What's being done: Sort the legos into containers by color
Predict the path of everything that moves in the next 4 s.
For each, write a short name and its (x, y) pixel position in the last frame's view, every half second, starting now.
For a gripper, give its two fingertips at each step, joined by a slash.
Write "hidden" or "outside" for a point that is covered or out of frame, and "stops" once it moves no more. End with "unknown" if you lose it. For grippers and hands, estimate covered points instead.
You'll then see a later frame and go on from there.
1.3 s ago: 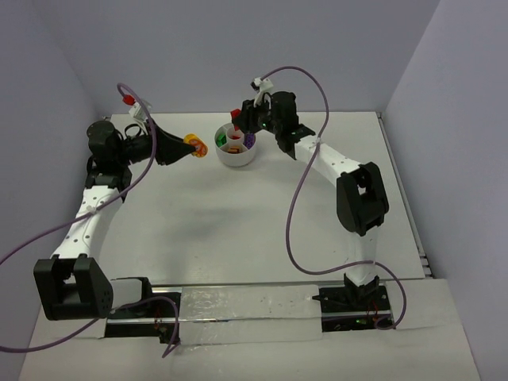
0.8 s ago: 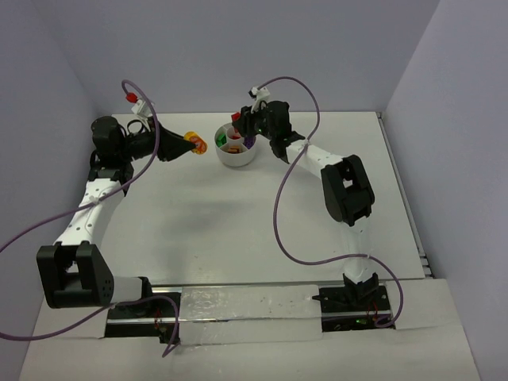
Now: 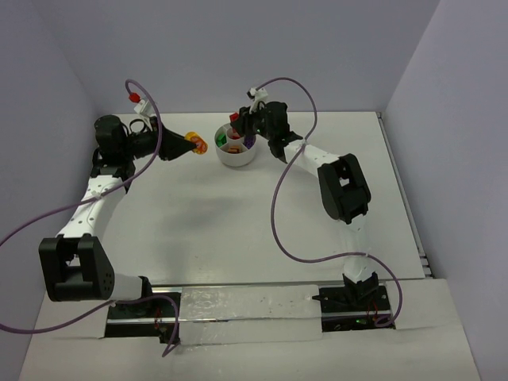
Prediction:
red lego brick: (236, 122) (234, 134) stops
yellow and orange lego piece: (196, 143) (196, 138) (211, 116) (221, 107) (225, 114) (229, 118) (231, 121) (235, 128) (233, 128)
robot's left gripper: (192, 140)/(195, 144) (191, 135)/(195, 138) (195, 99)/(200, 102) (217, 107)/(222, 111) (222, 112)/(225, 116) (226, 117)/(229, 121) (227, 117)/(230, 121) (223, 105)/(232, 115) (171, 91)/(190, 98)
robot's right gripper: (231, 124)/(238, 120) (225, 129)/(241, 120) (263, 96)/(282, 91) (293, 111)/(310, 108) (291, 117)/(308, 114) (291, 117)/(307, 114) (291, 117)/(307, 114) (290, 121)/(308, 118) (304, 132)/(327, 127)

